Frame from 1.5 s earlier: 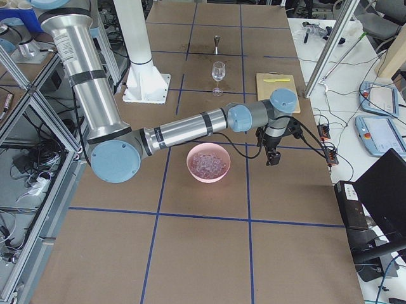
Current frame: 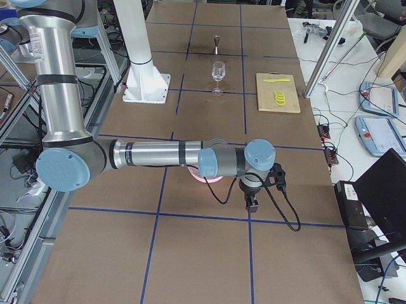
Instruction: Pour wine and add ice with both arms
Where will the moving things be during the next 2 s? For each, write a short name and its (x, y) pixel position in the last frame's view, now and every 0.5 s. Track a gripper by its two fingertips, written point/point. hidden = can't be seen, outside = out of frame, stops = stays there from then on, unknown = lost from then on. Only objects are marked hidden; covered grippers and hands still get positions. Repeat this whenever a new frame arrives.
robot's right gripper: (243, 185)/(248, 207) (242, 188)/(244, 210) (240, 192)/(239, 215) (236, 192)/(235, 215) (236, 192)/(235, 215)

